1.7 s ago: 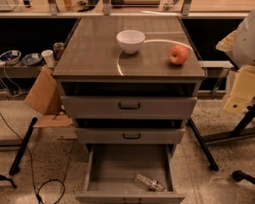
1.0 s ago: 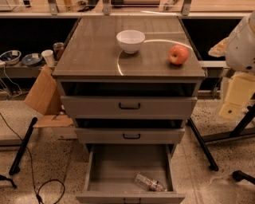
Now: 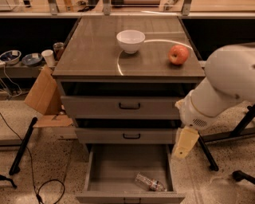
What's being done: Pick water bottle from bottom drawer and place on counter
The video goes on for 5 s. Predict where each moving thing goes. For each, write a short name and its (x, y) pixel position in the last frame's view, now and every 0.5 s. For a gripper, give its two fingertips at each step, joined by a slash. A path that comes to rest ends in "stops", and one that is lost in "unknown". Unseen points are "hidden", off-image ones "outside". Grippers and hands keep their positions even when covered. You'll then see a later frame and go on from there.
robot gripper: (177, 158)/(175, 105) (167, 168)/(174, 122) (161, 171)/(171, 131) (155, 172)/(166, 138) (147, 174)/(159, 145) (144, 177)/(157, 151) (142, 181)/(155, 157) (141, 183)/(154, 161) (142, 182)/(155, 161) (144, 182)/(156, 161) (146, 181)/(158, 161)

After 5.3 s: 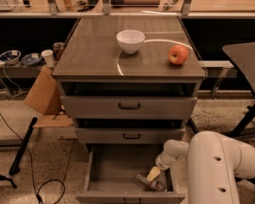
robot gripper: (148, 180)/(159, 161) (149, 181)/(159, 162) (150, 181)/(160, 163) (151, 181)/(160, 164) (152, 183)/(161, 166) (151, 186)/(160, 169) (151, 188)/(159, 173) (150, 188)/(155, 178) (151, 187)/(155, 179) (151, 187)/(155, 179) (152, 185)/(156, 176)

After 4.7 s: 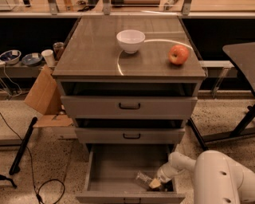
clear plastic water bottle: (151, 182) (154, 179) (156, 174) (158, 169) (160, 164) (165, 158) (171, 153) (172, 149) (173, 148) (173, 143) (161, 125)
robot gripper: (151, 187)/(155, 179) (153, 184)/(157, 175) (155, 179)/(159, 170) (157, 175)/(161, 165) (159, 170)/(163, 160) (164, 165)/(168, 153) (170, 161)/(174, 149) (170, 157)/(175, 144) (171, 156)/(176, 142) (170, 151)/(175, 135) (158, 135)/(164, 117)

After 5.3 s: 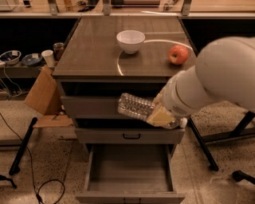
clear plastic water bottle: (151, 112) (134, 92) (124, 78) (127, 82) (123, 78) (115, 67) (105, 53) (99, 51) (96, 51) (94, 50) (92, 46)
robot gripper: (148, 122)/(154, 102) (132, 103)/(139, 83) (122, 88)/(130, 69) (124, 93)/(133, 73) (119, 87)/(129, 68) (111, 74)/(122, 58) (100, 61)/(113, 46) (94, 57)/(107, 44) (90, 56)/(106, 45) (88, 54)/(105, 46) (85, 50)/(103, 43)

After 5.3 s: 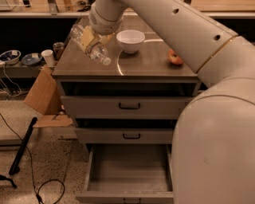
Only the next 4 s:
clear plastic water bottle: (90, 44) (92, 48) (94, 51) (95, 51) (93, 48) (94, 49) (94, 49) stops
robot gripper: (83, 47)/(102, 42) (84, 51)/(103, 46) (86, 54)/(106, 49) (87, 54)/(106, 50) (84, 51)/(104, 48) (85, 52)/(104, 50) (86, 53)/(105, 52) (85, 52)/(110, 52) (75, 48)/(122, 50)

